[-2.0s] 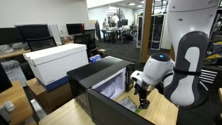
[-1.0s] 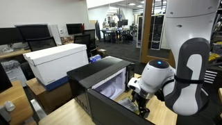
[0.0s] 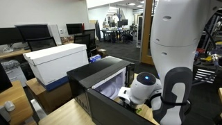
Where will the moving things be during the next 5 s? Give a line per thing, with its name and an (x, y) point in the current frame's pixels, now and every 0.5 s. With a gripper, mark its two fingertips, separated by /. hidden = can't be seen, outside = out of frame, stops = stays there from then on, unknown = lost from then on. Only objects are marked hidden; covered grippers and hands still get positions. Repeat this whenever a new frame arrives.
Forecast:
green and silver food packet: (128, 107) (128, 107) (125, 107) (122, 106) (118, 104) (114, 102) (111, 98) (107, 94) (104, 92) (104, 90) (104, 90)
robot gripper: (131, 118)/(123, 105) (127, 116)/(123, 107) (124, 113)/(122, 109) (120, 110)/(119, 108) (118, 108)/(116, 106) (117, 107)/(116, 105) (117, 103)/(115, 101) (113, 99)/(112, 97) (110, 97)/(108, 94) stops

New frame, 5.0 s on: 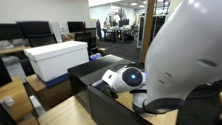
green and silver food packet: (104, 90) (104, 91) (106, 91) (108, 91) (111, 91) stops
robot gripper: (110, 95)/(109, 93) (109, 95)/(107, 93) (111, 97)/(108, 91) (115, 97)/(110, 88) (124, 97)/(118, 88) (139, 96)/(131, 87) (149, 95)/(144, 85) (150, 95)/(148, 87) (145, 96)/(144, 92) (142, 97)/(141, 96) (138, 98)/(137, 96)

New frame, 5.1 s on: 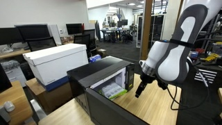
green and silver food packet: (113, 91) (113, 91) (112, 91) (112, 91) (111, 91) (110, 90) (108, 90) (106, 89) stops
robot gripper: (137, 98)/(136, 96) (133, 99)/(132, 97) (130, 98)/(129, 96) (127, 97)/(125, 95) (123, 96)/(122, 94) (120, 94)/(119, 92) (115, 93)/(114, 92) (110, 92)/(109, 91) (113, 99)/(112, 97) (130, 112)/(129, 110) (136, 105)/(136, 99)

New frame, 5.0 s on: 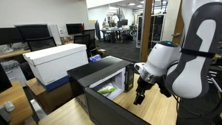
black microwave door: (114, 117) (114, 117) (114, 117) (114, 117) (114, 117) (115, 116) (118, 113) (120, 106) (116, 101) (113, 96) (110, 92)
robot gripper: (136, 105)/(136, 99) (135, 94)/(137, 84) (132, 97)/(135, 82) (131, 112)/(129, 90) (134, 124)/(124, 112) (140, 124)/(128, 122) (141, 120)/(136, 113) (142, 101)/(139, 98) (137, 92)/(134, 89) (131, 82)/(129, 80) (127, 77)/(126, 76)

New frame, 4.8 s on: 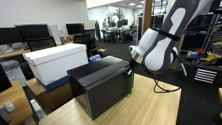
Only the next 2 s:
robot gripper: (128, 76)/(127, 75) (125, 78)/(124, 76) (127, 83)/(126, 82) (132, 93)/(130, 92) (133, 94)/(131, 92)

